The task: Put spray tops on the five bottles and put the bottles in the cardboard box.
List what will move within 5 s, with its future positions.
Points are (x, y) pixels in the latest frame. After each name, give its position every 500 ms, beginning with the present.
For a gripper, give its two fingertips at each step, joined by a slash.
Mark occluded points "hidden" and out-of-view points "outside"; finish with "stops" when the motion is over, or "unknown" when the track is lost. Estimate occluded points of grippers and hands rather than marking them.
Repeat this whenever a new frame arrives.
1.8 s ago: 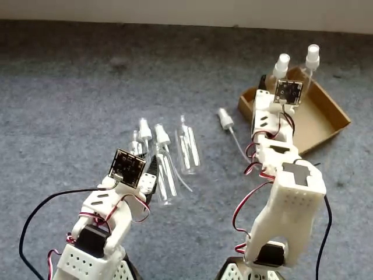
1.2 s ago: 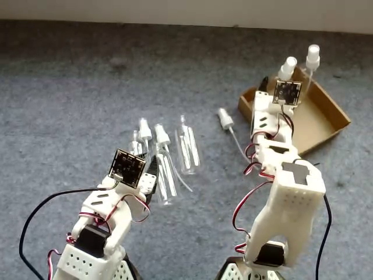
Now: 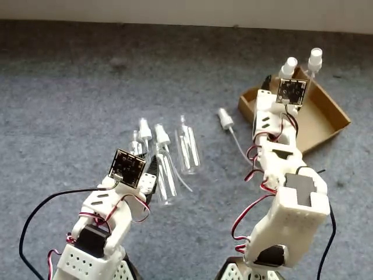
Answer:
left gripper: (150, 152)/(155, 155) (150, 152)/(155, 155) (150, 152)/(155, 155) (150, 152)/(155, 155) (135, 148)/(141, 150) (135, 148)/(141, 150) (140, 149)/(146, 152) stops
right gripper: (270, 75)/(301, 80) (274, 66)/(308, 72) (281, 52)/(319, 59) (294, 32)/(343, 39) (290, 79)/(340, 87) (261, 128)/(304, 132) (231, 139)/(276, 131) (200, 146)/(241, 132) (184, 144)/(221, 132) (177, 137)/(212, 126) (173, 143)/(206, 132)

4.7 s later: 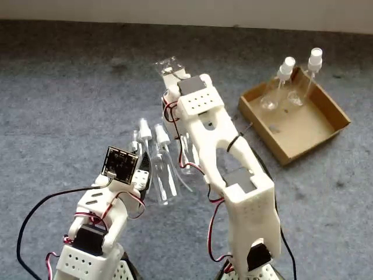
clear plastic bottle: (188, 146) (187, 149) (188, 149) (189, 150) (189, 151) (191, 150) hidden hidden (222, 132) (225, 144) (228, 154)
left gripper: (140, 149)/(146, 152) (140, 149)/(146, 152) (140, 149)/(146, 152) (140, 149)/(146, 152) (140, 149)/(146, 152) (140, 149)/(146, 152) (140, 149)/(146, 152) (140, 149)/(146, 152) (139, 149)/(145, 151) (137, 148)/(143, 151) (132, 146)/(138, 149)
right gripper: (174, 134)/(208, 124) (172, 148)/(205, 138) (174, 148)/(206, 140) (176, 150)/(208, 143) (177, 156)/(209, 150) (180, 153)/(203, 148) (183, 132)/(207, 127) (194, 125)/(224, 120) (203, 128)/(236, 123) (207, 140)/(238, 136) (211, 150)/(240, 147)

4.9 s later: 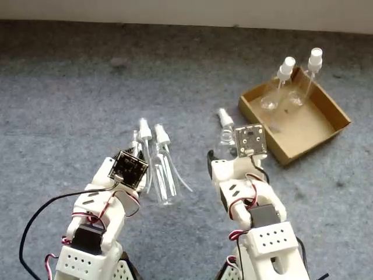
clear plastic bottle: (228, 153) (227, 155) (227, 151) (227, 146) stops
white spray top with tube: (147, 143) (147, 143) (147, 143) (147, 143) (147, 143) (147, 143) (147, 143) (147, 143) (145, 144) (137, 141) (137, 125)
left gripper: (135, 147)/(141, 150) (121, 144)/(127, 147) (117, 140)/(129, 144) (117, 135)/(134, 141) (121, 130)/(145, 135) (127, 126)/(158, 128) (127, 127)/(160, 129) (124, 129)/(155, 131) (125, 135)/(152, 138) (130, 134)/(143, 136) (131, 118)/(145, 120)
right gripper: (211, 150)/(240, 147) (211, 149)/(240, 147) (211, 144)/(240, 143) (211, 137)/(240, 138) stops

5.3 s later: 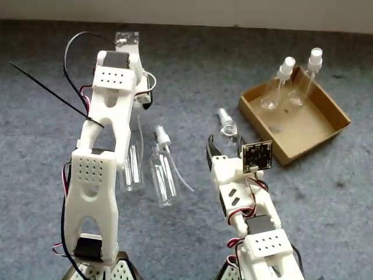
clear plastic bottle: (227, 144) (220, 146) (216, 146) (215, 143) (210, 145) stops
white spray top with tube: (138, 114) (140, 101) (151, 93) (171, 93) (186, 82) (206, 77) (203, 83) (209, 79) (207, 82) (208, 94) (212, 112)
left gripper: (131, 108)/(145, 110) (133, 94)/(148, 96) (143, 83)/(160, 87) (162, 82)/(182, 89) (177, 75)/(200, 85) (194, 69)/(219, 78) (190, 77)/(214, 86) (197, 72)/(221, 81) (196, 76)/(220, 86) (197, 87)/(219, 97) (203, 106)/(222, 115)
right gripper: (212, 135)/(241, 136) (204, 137)/(233, 137) (199, 136)/(228, 135) (198, 133)/(227, 130) (193, 135)/(224, 134) stops

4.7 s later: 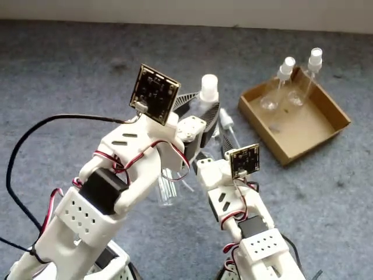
clear plastic bottle: (210, 145) (210, 146) (206, 148) (205, 148) (208, 146) (207, 146) (207, 146) (207, 146) (203, 144) (193, 143) (190, 146)
white spray top with tube: (210, 100) (213, 121) (208, 126) (206, 129) (210, 132) (210, 132) (210, 132) (210, 132) (206, 131) (198, 132) (194, 135)
left gripper: (199, 92)/(220, 102) (205, 115)/(223, 123) (200, 121)/(218, 129) (197, 124)/(216, 132) (191, 133)/(220, 148) (180, 139)/(216, 157) (155, 143)/(181, 154) (161, 160)/(171, 162) (172, 167)/(180, 171) (174, 163)/(182, 167) (173, 164)/(181, 169)
right gripper: (193, 135)/(224, 134) (194, 138)/(224, 135) (190, 140)/(220, 137) (188, 141)/(219, 137) (192, 138)/(221, 136) (191, 137)/(221, 136) (191, 137)/(221, 136) (191, 137)/(221, 135) (186, 135)/(217, 134) (175, 135)/(208, 134) (171, 136)/(206, 137)

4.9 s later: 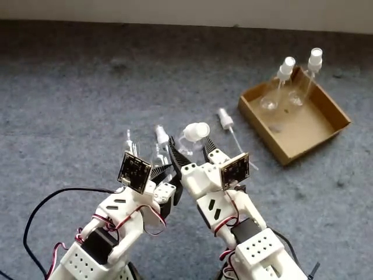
clear plastic bottle: (190, 145) (188, 147) (219, 139) (243, 135) (255, 137) (228, 142) (199, 150) (188, 156) (195, 156) (235, 150) (275, 145)
white spray top with tube: (195, 135) (192, 137) (222, 125) (247, 120) (265, 127) (234, 133) (201, 140) (190, 147) (200, 149) (239, 137) (281, 130)
left gripper: (173, 164)/(181, 168) (172, 167)/(180, 171) (172, 167)/(181, 170) (171, 167)/(181, 170) (171, 167)/(181, 170) (185, 174)/(194, 180) (195, 184)/(203, 194) (189, 180)/(198, 189) (174, 167)/(184, 171) (159, 155)/(169, 157) (148, 147)/(159, 147)
right gripper: (171, 136)/(206, 136) (169, 139)/(203, 138) (202, 130)/(234, 129) (226, 124)/(261, 125) (237, 121)/(280, 127) (210, 129)/(249, 130) (180, 141)/(213, 135) (167, 147)/(198, 138) (176, 145)/(196, 134) (217, 137)/(244, 134) (261, 130)/(291, 134)

